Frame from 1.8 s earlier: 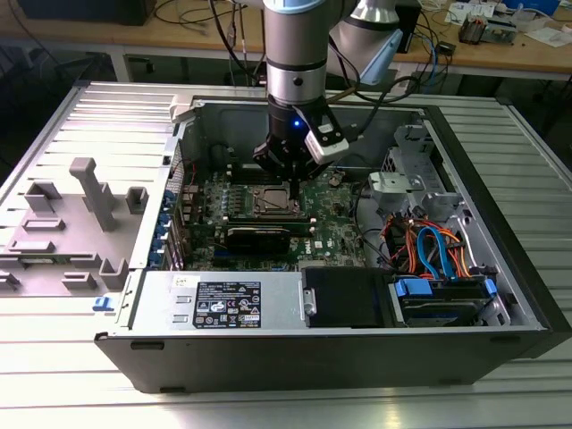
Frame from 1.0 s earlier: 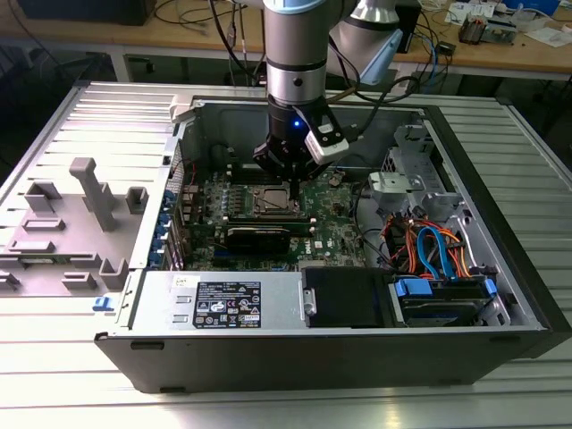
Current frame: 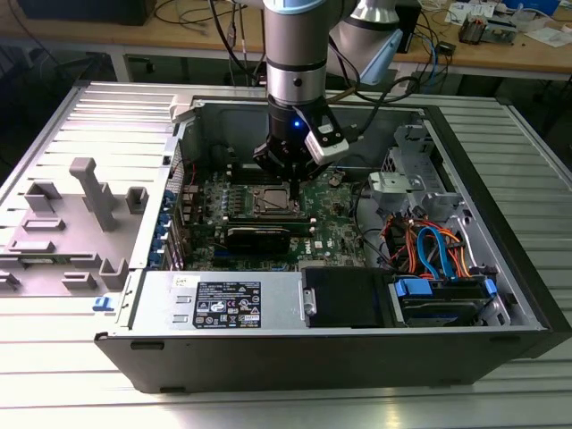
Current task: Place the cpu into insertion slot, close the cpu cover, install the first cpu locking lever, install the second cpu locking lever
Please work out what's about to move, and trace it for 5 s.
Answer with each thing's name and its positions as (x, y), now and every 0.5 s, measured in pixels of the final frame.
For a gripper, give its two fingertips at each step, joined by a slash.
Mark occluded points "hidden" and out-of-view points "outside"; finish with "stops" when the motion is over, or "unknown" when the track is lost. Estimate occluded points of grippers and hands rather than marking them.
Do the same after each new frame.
metal cpu locking lever: (296, 204) (295, 205) (293, 206) (292, 206) (292, 206) (291, 206) (290, 206) (284, 208) (281, 211) stops
gripper: (294, 196)/(294, 196) (294, 199)/(294, 199) (289, 201)/(289, 201) (289, 200)/(288, 200) (289, 200)/(288, 200) (286, 200)/(286, 200) (285, 200)/(284, 200) (275, 202)/(275, 202) (268, 207)/(267, 207) stops

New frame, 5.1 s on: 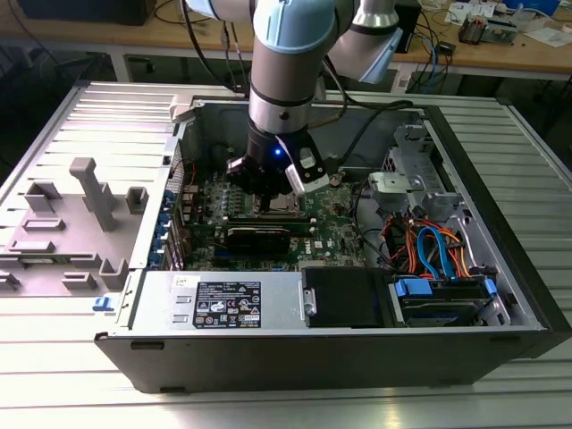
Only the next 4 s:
gripper: (265, 206)/(264, 206) (263, 210)/(263, 210) (260, 207)/(260, 207) (258, 210)/(258, 210) (256, 210)/(255, 210) stops

